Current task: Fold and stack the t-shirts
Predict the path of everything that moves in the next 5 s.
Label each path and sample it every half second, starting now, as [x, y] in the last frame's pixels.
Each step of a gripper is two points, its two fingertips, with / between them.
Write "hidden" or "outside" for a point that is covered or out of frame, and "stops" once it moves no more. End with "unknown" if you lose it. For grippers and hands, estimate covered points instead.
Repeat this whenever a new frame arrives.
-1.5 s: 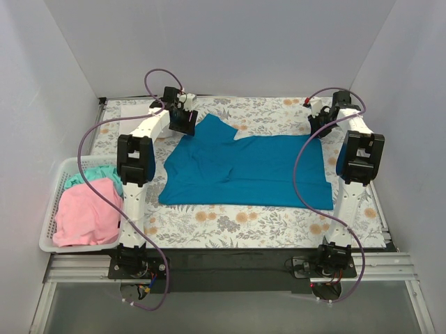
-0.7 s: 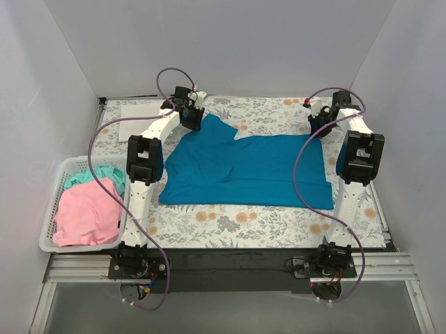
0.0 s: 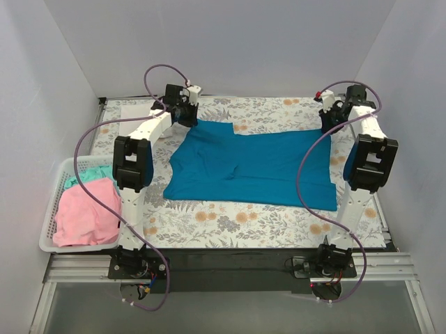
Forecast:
teal blue t-shirt: [249, 166] [250, 170] [250, 174] [250, 178] stops
robot's left gripper: [202, 125]/[202, 125] [199, 125]/[199, 125] [194, 140]/[194, 140] [191, 161]/[191, 161] [189, 174]/[189, 174] [190, 172]/[190, 172] [189, 181]/[189, 181] [185, 184]/[192, 182] [193, 163]/[201, 161] [200, 166]/[208, 164] [203, 167]/[212, 166]
robot's right gripper: [323, 130]/[323, 130] [325, 136]/[325, 136] [325, 143]/[325, 143] [324, 156]/[324, 156] [323, 165]/[323, 165] [325, 159]/[325, 159] [324, 169]/[324, 168] [325, 174]/[330, 165] [317, 174]/[321, 167] [318, 178]/[318, 176] [318, 185]/[319, 182]

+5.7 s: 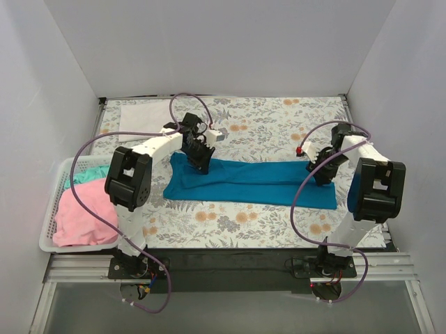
robot's left gripper: [211, 176]/[211, 176] [214, 175]/[214, 175] [218, 178]/[218, 178] [215, 181]/[219, 181] [190, 156]/[196, 154] [198, 165]/[202, 162] [201, 165]/[204, 163] [205, 166]/[206, 166] [201, 168]/[201, 168] [197, 179]/[197, 179] [201, 162]/[201, 162]
robot's right gripper: [318, 185]/[320, 177] [315, 176]/[318, 169] [313, 177]/[317, 170] [291, 170]/[294, 162] [243, 162]/[247, 156] [225, 165]/[229, 160] [220, 165]/[224, 161] [221, 163]/[222, 163] [223, 169]/[223, 169] [222, 182]/[222, 182] [231, 180]/[231, 180]

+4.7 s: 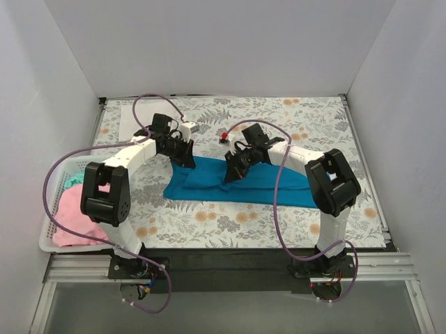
robot's left gripper: [199, 168]/[199, 168] [201, 163]/[201, 163] [198, 161]/[202, 160] [205, 174]/[209, 173] [202, 178]/[206, 177] [207, 163]/[215, 161] [204, 150]/[212, 150] [197, 155]/[204, 156] [197, 154]/[201, 155] [197, 150]/[201, 151] [199, 154]/[199, 154]
robot's right gripper: [225, 181]/[225, 181] [232, 180]/[232, 180] [236, 179]/[242, 174] [292, 164]/[297, 160] [322, 181]/[325, 178] [324, 180]/[330, 174] [328, 173]/[336, 163] [328, 174]/[333, 168] [330, 172]/[331, 172] stops

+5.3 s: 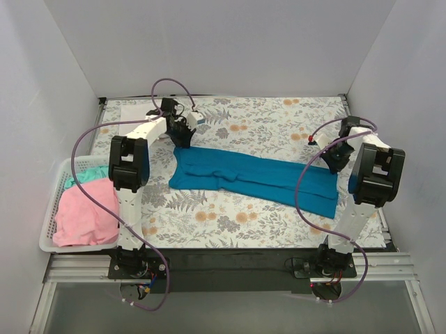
teal blue t-shirt: [254, 179] [254, 177] [254, 175] [254, 169] [242, 167] [232, 169] [231, 171] stops
robot's left gripper: [192, 151]/[192, 151] [191, 137]/[193, 137] [201, 152]/[204, 151] [207, 159]/[208, 158] [214, 126]/[217, 126] [215, 119]/[220, 117] [217, 146]/[221, 144] [224, 139]/[229, 136] [195, 151]/[200, 153] [193, 233]/[195, 241] [205, 232]/[205, 241]
robot's right gripper: [333, 172]/[333, 172] [329, 169]/[336, 162] [322, 166]/[328, 158] [310, 194]/[312, 189] [250, 219]/[250, 212] [246, 189]/[247, 184] [245, 207]/[246, 205] [235, 206]/[237, 195] [257, 209]/[254, 191] [260, 236]/[252, 223] [249, 229]/[245, 222]

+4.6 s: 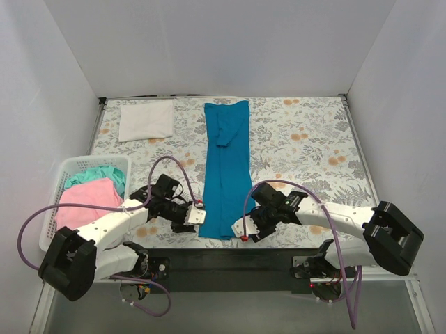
teal blue t-shirt: [228, 172] [228, 172] [229, 172] [230, 158] [230, 150] stops
robot's left gripper: [196, 230]/[197, 239] [209, 232]/[209, 240] [212, 233]/[212, 234] [219, 181]/[219, 182] [219, 157]/[219, 157] [218, 153]/[219, 154] [200, 143]/[206, 145] [212, 183]/[218, 188] [214, 188]/[216, 190] stops
robot's right gripper: [257, 234]/[251, 222] [247, 228]/[245, 225] [245, 227]/[245, 227] [244, 180]/[244, 180] [245, 158]/[245, 158] [244, 151]/[244, 149] [251, 141]/[252, 131] [245, 186]/[244, 177] [249, 191]/[248, 181] [254, 183]/[256, 177] [254, 191]/[257, 188]

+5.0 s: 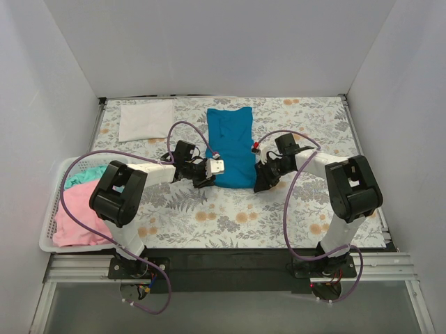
teal blue t-shirt: [230, 148] [230, 148] [230, 148] [231, 149] [232, 150] [231, 152] [231, 152] [231, 150] [229, 156] [223, 179] [221, 177]
robot's left gripper: [214, 187]/[216, 190] [214, 187]/[216, 190] [214, 187]/[216, 190] [214, 188]/[215, 189] [210, 191]/[213, 195] [205, 195]/[209, 201] [209, 195]/[212, 198] [210, 190]/[210, 190] [209, 188]/[209, 188] [201, 185]/[201, 185] [200, 172]/[200, 172]
robot's right gripper: [254, 190]/[256, 188] [252, 189]/[253, 187] [253, 187]/[253, 187] [259, 186]/[259, 186] [258, 191]/[258, 190] [256, 191]/[260, 180] [249, 197]/[249, 189] [252, 186]/[252, 186] [257, 181]/[257, 181] [251, 176]/[251, 176] [243, 165]/[243, 165]

